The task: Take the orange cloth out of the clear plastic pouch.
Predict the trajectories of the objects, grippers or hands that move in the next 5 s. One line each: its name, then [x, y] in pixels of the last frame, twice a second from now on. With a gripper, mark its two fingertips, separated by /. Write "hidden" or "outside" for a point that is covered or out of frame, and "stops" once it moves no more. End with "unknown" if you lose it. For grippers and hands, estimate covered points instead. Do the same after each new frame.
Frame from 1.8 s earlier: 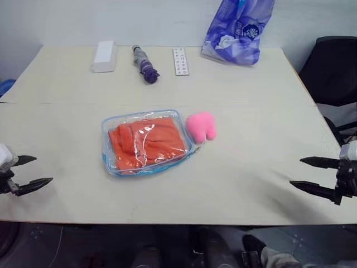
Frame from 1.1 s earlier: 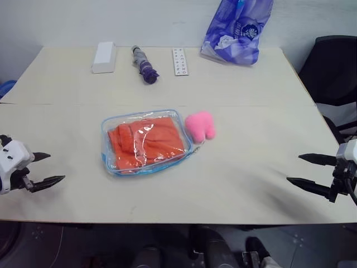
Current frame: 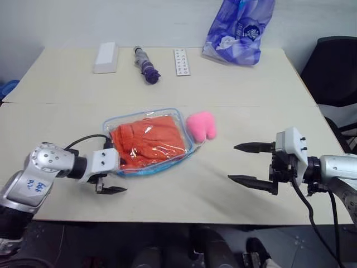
clear plastic pouch with blue trim: [148, 142] [151, 142] [152, 145] [153, 145] [153, 145] [153, 145] [153, 145] [153, 145] [151, 144] [170, 137] [173, 140]
orange cloth: [148, 143] [150, 143] [151, 145] [152, 145] [152, 144] [151, 145] [152, 145] [151, 145] [150, 144] [170, 136] [174, 139]
pink plush keychain: [201, 127] [203, 127] [207, 136] [211, 141] [208, 160] [189, 178] [178, 184] [177, 185] [176, 184] [128, 168] [94, 151]
left gripper: [127, 162]/[128, 189] [130, 169]/[129, 174] [131, 165]/[128, 178] [132, 155]/[130, 177] [139, 141]/[139, 167] [163, 152]/[160, 177] [177, 168]/[173, 186] [175, 174]/[174, 185] [173, 172]/[172, 183] [122, 162]/[124, 168] [90, 148]/[93, 153]
right gripper: [233, 147]/[228, 176] [234, 152]/[228, 181] [231, 134]/[220, 155] [224, 126]/[213, 140] [218, 149]/[211, 159] [196, 169]/[194, 178] [184, 171]/[184, 185] [186, 159]/[188, 177] [185, 151]/[188, 161] [201, 153]/[203, 157] [206, 158]/[208, 162]

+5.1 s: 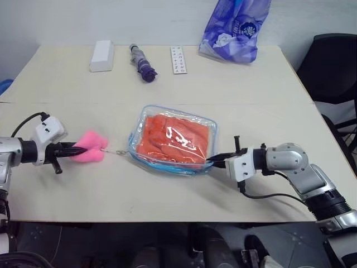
clear plastic pouch with blue trim: [173, 141] [181, 140] [182, 140] [182, 142] [190, 143] [199, 142] [204, 140] [207, 139] [208, 138] [208, 138] [212, 138]
orange cloth: [173, 140] [180, 140] [180, 141] [180, 143] [188, 143] [197, 140] [200, 138] [203, 138] [205, 138] [206, 138] [211, 143]
pink plush keychain: [89, 147] [111, 139] [126, 123] [130, 119] [133, 126] [138, 130] [140, 135] [141, 138] stops
left gripper: [85, 145]/[88, 150] [104, 133]/[112, 150] [137, 138]/[136, 154] [148, 146]/[145, 156] [159, 150]/[159, 154] [172, 147]/[174, 151] [180, 144]/[182, 147] [183, 142]/[185, 145] [184, 141]/[184, 155] [185, 140]/[185, 148] [187, 133]/[187, 137]
right gripper: [206, 160]/[209, 163] [222, 158]/[219, 184] [232, 168]/[226, 193] [235, 173]/[228, 198] [224, 170]/[220, 185] [214, 154]/[207, 167] [207, 146]/[201, 157] [208, 146]/[205, 153] [210, 147]/[208, 152] [210, 148]/[208, 153] [215, 151]/[213, 155]

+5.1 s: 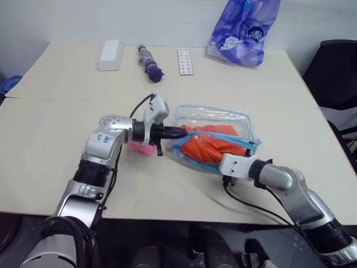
clear plastic pouch with blue trim: [213, 138] [210, 148] [211, 148] [214, 142] [217, 137] [215, 131] [211, 128] [206, 125] [187, 127] [186, 139] [182, 137]
orange cloth: [213, 144] [206, 156] [206, 158] [210, 155] [213, 152] [215, 166] [223, 186] [231, 207] [265, 171] [276, 152] [283, 158]
pink plush keychain: [143, 138] [143, 153] [144, 156] [145, 157] [146, 157] [150, 155] [158, 154] [166, 154] [162, 165] [160, 181] [160, 180]
left gripper: [187, 132]/[187, 135] [193, 127]/[193, 130] [197, 127]/[199, 133] [195, 129]/[197, 134] [194, 131]/[195, 135] [188, 124]/[189, 127] [184, 120]/[185, 123] [180, 117]/[181, 119] [162, 141]/[163, 144] [160, 152]/[162, 159] [156, 145]/[160, 156]
right gripper: [216, 151]/[215, 156] [227, 159]/[225, 162] [225, 160]/[223, 163] [223, 160]/[222, 163] [221, 159]/[220, 162] [226, 172]/[225, 175] [234, 188]/[233, 191] [243, 203]/[242, 206] [279, 171]/[277, 174] [294, 156]/[291, 161] [308, 159]/[306, 164]

